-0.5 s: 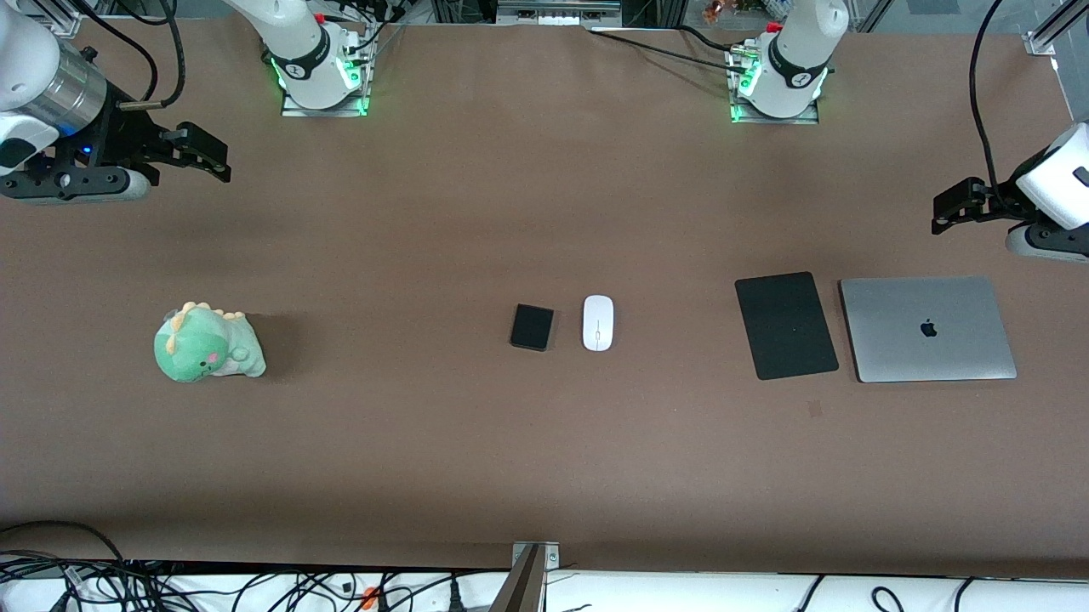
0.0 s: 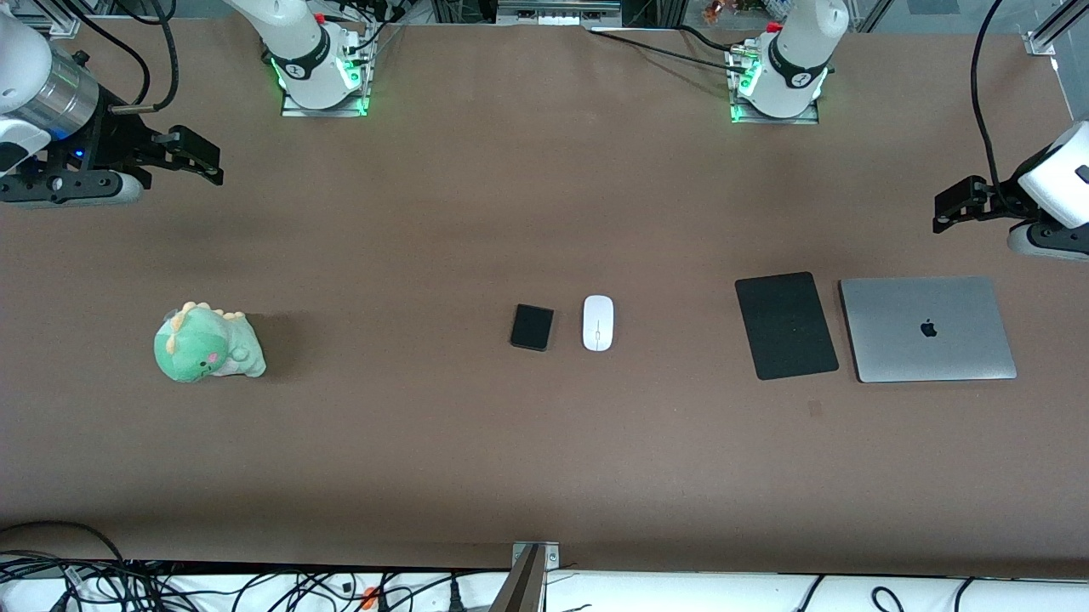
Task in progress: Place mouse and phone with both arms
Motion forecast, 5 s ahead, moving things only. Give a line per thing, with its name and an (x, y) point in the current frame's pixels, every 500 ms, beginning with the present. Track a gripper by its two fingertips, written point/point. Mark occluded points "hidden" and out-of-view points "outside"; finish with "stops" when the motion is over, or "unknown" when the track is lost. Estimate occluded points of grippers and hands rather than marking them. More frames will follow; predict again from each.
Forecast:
robot's left gripper: (938, 226)/(1008, 234) (935, 228)/(1006, 237) (852, 237)/(915, 255) (688, 293)/(738, 316) (590, 318)/(634, 336) (578, 322)/(620, 335) (580, 318)/(612, 329) (628, 331)/(658, 337) (770, 331)/(802, 333) stops
robot's right gripper: (153, 183)/(218, 179) (151, 185)/(217, 181) (152, 185)/(218, 181) (152, 185)/(218, 181) (152, 186)/(218, 180) (153, 188)/(219, 180) (158, 192)/(224, 182) (172, 199)/(236, 189) (312, 261)/(369, 260) (455, 295)/(501, 304) (506, 310)/(547, 323)

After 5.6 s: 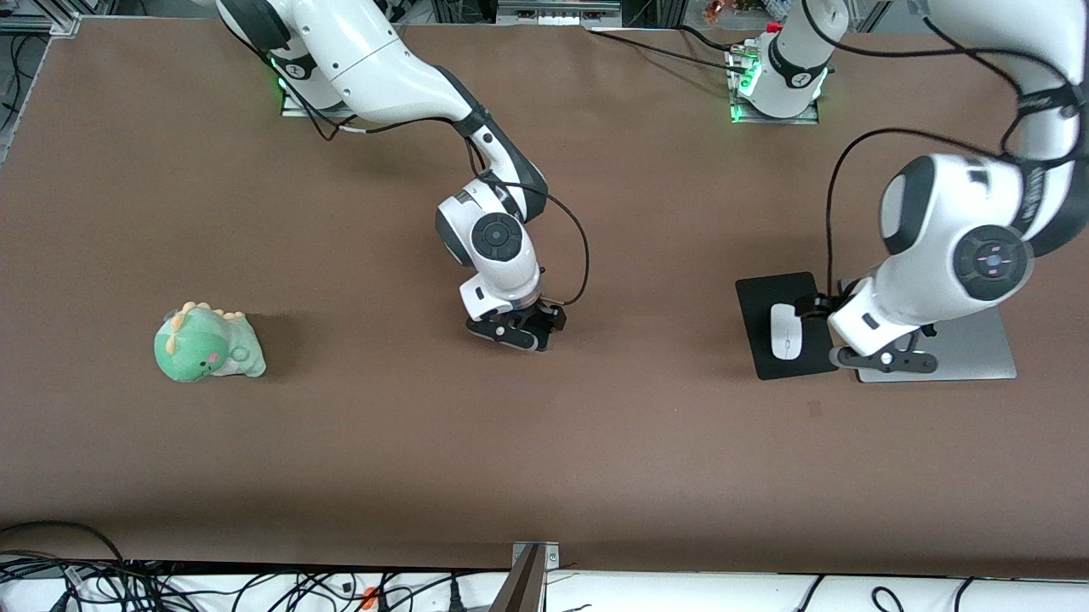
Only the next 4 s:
small black phone: (533, 326) (533, 326) (516, 330) (446, 345) (376, 359) (334, 368) stops
robot's left gripper: (806, 313)/(862, 317) (865, 276)/(933, 280) (914, 218)/(986, 219) (905, 209)/(977, 212) stops
robot's right gripper: (508, 314)/(549, 327) (512, 314)/(552, 326) (513, 319)/(548, 328) (461, 340)/(499, 345) (338, 364)/(378, 361) (315, 363)/(352, 360) (303, 354)/(350, 351) (244, 281)/(302, 277) (176, 216)/(240, 211)

